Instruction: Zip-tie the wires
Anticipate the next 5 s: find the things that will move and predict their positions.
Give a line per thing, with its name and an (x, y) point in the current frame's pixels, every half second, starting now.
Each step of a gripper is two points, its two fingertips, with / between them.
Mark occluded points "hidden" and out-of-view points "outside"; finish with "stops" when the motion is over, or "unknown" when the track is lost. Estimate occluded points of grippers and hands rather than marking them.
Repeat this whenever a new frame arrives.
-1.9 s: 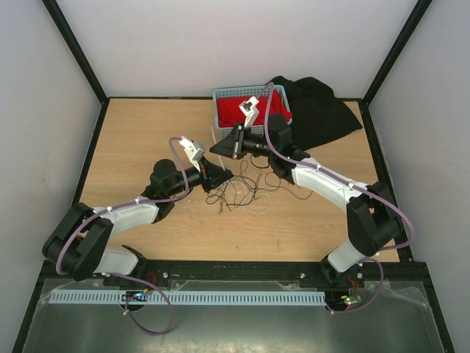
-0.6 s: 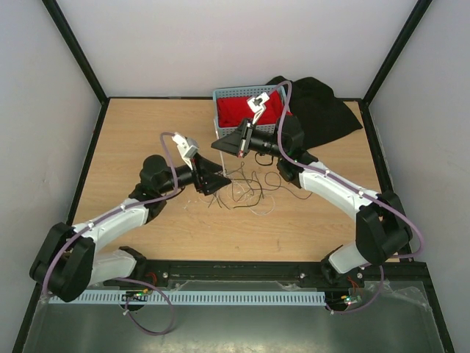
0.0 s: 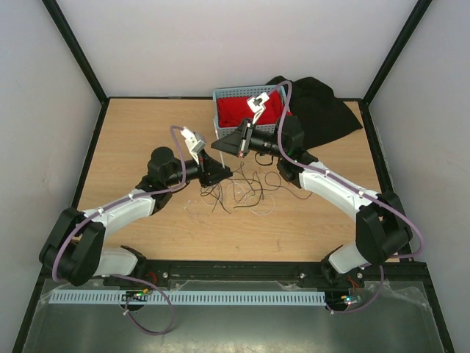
bundle of thin wires: (247, 190) (247, 190) (245, 191) (243, 192) (244, 189) (256, 177) (260, 174) (259, 175) (257, 177) stops
white zip tie: (220, 151) (218, 149) (212, 146) (206, 143) (210, 133) (250, 112) (264, 107) (264, 108) (261, 111) (256, 114) (252, 112)
robot's left gripper: (231, 169)/(232, 173) (233, 177)/(234, 178) (232, 180)/(233, 181) (223, 177)/(224, 178) (222, 166)/(223, 166) (260, 144)/(261, 145) (269, 141)/(270, 142) (268, 144)/(269, 145) (266, 148)/(267, 148) (265, 147)/(266, 148) (260, 143)/(261, 144)
robot's right gripper: (213, 144)/(213, 144) (210, 143)/(210, 143) (208, 140)/(208, 140) (212, 132)/(214, 130) (252, 132)/(266, 125) (276, 158)/(295, 151) (276, 170)/(293, 156) (268, 170)/(285, 152) (260, 158)/(281, 146) (255, 151)/(276, 142) (259, 161)/(279, 148)

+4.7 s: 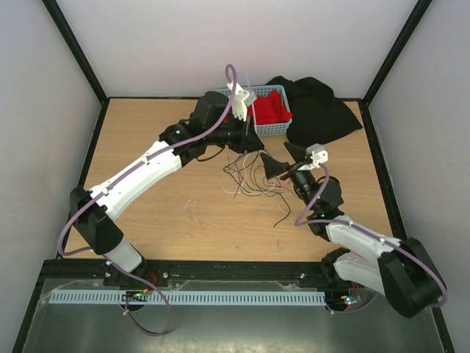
bundle of thin wires: (255, 179) (254, 178) (253, 177) (253, 171) (253, 166) (258, 170) (257, 173) (255, 175) stops
white zip tie: (253, 112) (251, 112) (248, 112) (239, 121) (229, 134) (239, 152) (242, 158) (239, 163) (237, 166) stops
robot's left gripper: (262, 145)/(263, 145) (260, 143)/(261, 144) (261, 145)/(262, 145) (252, 154)/(253, 154) (245, 166)/(246, 166) (251, 180)/(252, 180) (254, 178)/(255, 178) (246, 184)/(247, 184) (239, 178)/(248, 178) (216, 154)/(236, 156) (160, 147)/(183, 145)
robot's right gripper: (261, 152)/(283, 142) (253, 162)/(272, 149) (251, 149)/(271, 141) (263, 145)/(285, 144) (303, 138)/(325, 143) (312, 141)/(335, 147) (298, 162)/(320, 164) (294, 160)/(316, 162) (294, 156)/(316, 158) (306, 147)/(327, 151) (313, 172)/(335, 177)

